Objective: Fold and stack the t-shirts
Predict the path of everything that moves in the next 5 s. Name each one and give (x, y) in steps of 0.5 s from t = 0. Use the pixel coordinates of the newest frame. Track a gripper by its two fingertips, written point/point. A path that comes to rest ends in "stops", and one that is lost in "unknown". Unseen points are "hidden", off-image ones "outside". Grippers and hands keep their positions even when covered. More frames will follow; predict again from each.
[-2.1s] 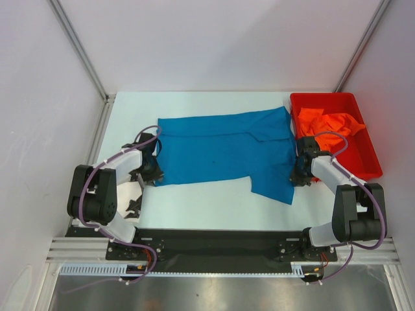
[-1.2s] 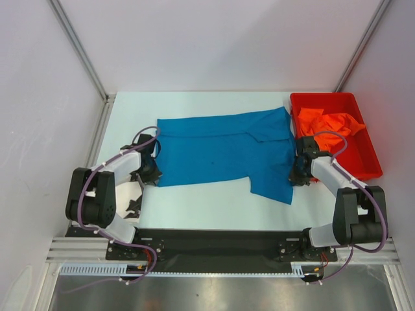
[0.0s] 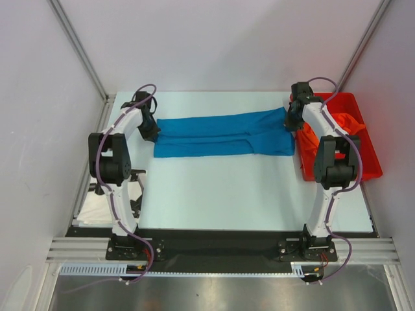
robot's left gripper: (155, 141)/(155, 141) (158, 137)/(158, 137) (158, 137)/(158, 137) (150, 139)/(160, 135) (175, 136)/(179, 135) (173, 148)/(175, 147) (169, 152)/(171, 151) (169, 152)/(170, 152) (166, 143)/(168, 142) (162, 150)/(164, 149) (163, 157)/(165, 156)
robot's right gripper: (289, 131)/(289, 131) (290, 132)/(290, 132) (288, 130)/(288, 130) (286, 127)/(292, 129) (250, 132)/(252, 133) (245, 143)/(245, 143) (246, 140)/(246, 140) (248, 125)/(248, 125) (250, 132)/(250, 132) (247, 137)/(247, 137) (247, 133)/(247, 133)

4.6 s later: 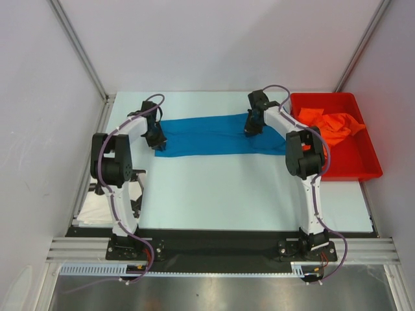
blue t-shirt: (228, 135) (225, 142) (223, 148) (222, 150) (218, 146) (215, 142) (215, 139) (216, 138) (216, 138) (218, 140) (228, 155)
robot's left gripper: (162, 150)/(164, 150) (163, 160)/(165, 159) (171, 184)/(174, 183) (164, 171)/(178, 168) (160, 155)/(175, 152) (161, 157)/(178, 154) (165, 152)/(182, 148) (159, 163)/(176, 158) (156, 176)/(172, 171) (154, 179)/(171, 174) (161, 184)/(177, 180)
robot's right gripper: (247, 136)/(247, 136) (246, 133)/(248, 133) (258, 125)/(272, 130) (264, 141)/(279, 147) (261, 135)/(275, 139) (243, 104)/(257, 107) (249, 103)/(269, 107) (227, 168)/(239, 173) (200, 187)/(206, 191) (197, 190)/(198, 191) (234, 219)/(234, 219)

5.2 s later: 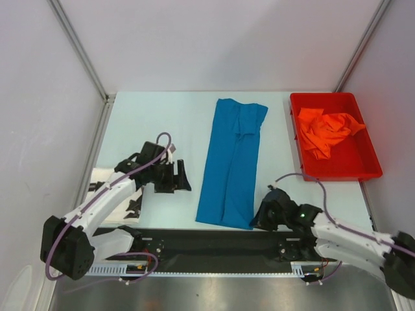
robot's left gripper: (174, 191)/(190, 188) (191, 149)/(207, 147) (209, 114)/(217, 113) (210, 105)/(219, 103) (212, 107)/(218, 103) (216, 106)/(220, 101) (213, 107)/(219, 101) (193, 103)/(206, 99) (193, 176)/(206, 175) (191, 199)/(201, 196) (199, 204)/(207, 202)
robot's right gripper: (250, 224)/(252, 225) (266, 172)/(279, 181) (264, 122)/(272, 126) (268, 110)/(275, 114) (264, 106)/(270, 110) (263, 106)/(263, 106) (264, 97)/(266, 99) (265, 99)/(277, 106) (250, 158)/(264, 162) (260, 208)/(266, 210) (257, 211)/(263, 214)

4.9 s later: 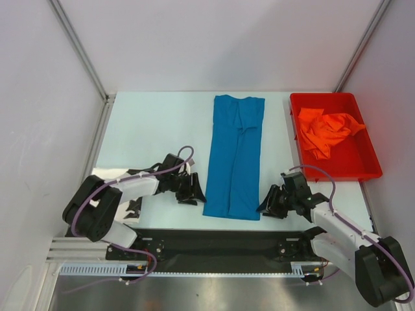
blue t-shirt: (235, 158) (235, 158) (235, 158) (235, 159) (236, 146) (237, 137) stops
robot's left gripper: (197, 204)/(206, 201) (204, 209)/(211, 207) (204, 211)/(208, 210) (205, 212)/(205, 212) (215, 170)/(215, 170) (215, 141)/(215, 141) (217, 135)/(217, 135) (217, 133)/(218, 133) (202, 127)/(211, 125) (230, 143)/(233, 141) (224, 136)/(226, 134)
robot's right gripper: (257, 210)/(263, 213) (258, 213)/(264, 216) (256, 213)/(261, 216) (258, 218)/(258, 218) (260, 184)/(260, 184) (257, 143)/(257, 143) (259, 138)/(259, 138) (258, 134)/(258, 134) (264, 125)/(271, 130) (235, 136)/(235, 136) (237, 128)/(237, 128)

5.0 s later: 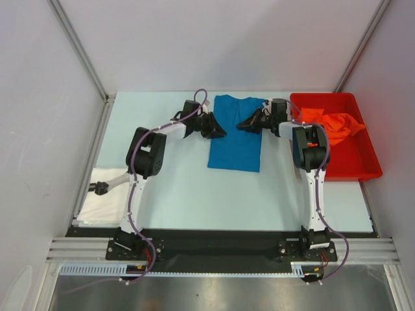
robot's left gripper: (224, 136)/(227, 134) (223, 136)/(226, 134) (219, 158)/(221, 157) (213, 162)/(216, 161) (218, 164)/(220, 163) (215, 168)/(216, 167) (213, 171)/(215, 170) (202, 174)/(209, 171) (208, 169)/(211, 167) stops
robot's right gripper: (238, 126)/(238, 126) (244, 125)/(244, 125) (248, 141)/(248, 141) (259, 133)/(259, 133) (227, 162)/(227, 162) (233, 171)/(233, 171) (255, 176)/(255, 176) (258, 174)/(266, 181) (256, 169)/(260, 175) stops

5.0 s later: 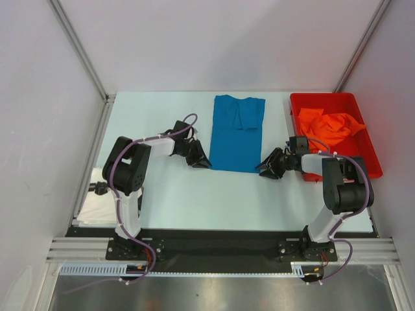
blue t-shirt: (237, 135) (237, 135) (237, 135) (231, 151) (228, 172) (227, 166) (227, 156) (228, 151) (227, 147) (226, 144) (226, 144)
robot's left gripper: (209, 167)/(211, 166) (210, 167)/(210, 167) (210, 167)/(210, 167) (201, 187)/(201, 187) (197, 217)/(197, 217) (202, 177)/(202, 177) (203, 144)/(203, 144) (207, 132)/(207, 132) (204, 129)/(204, 129) (197, 120)/(204, 115) (212, 127)/(215, 126)
robot's right gripper: (257, 169)/(261, 174) (256, 168)/(260, 173) (257, 170)/(257, 170) (254, 191)/(254, 191) (256, 218)/(256, 218) (258, 187)/(258, 187) (253, 145)/(253, 145) (251, 130)/(251, 130) (251, 127)/(251, 127) (251, 122)/(255, 125) (242, 119)/(245, 121)

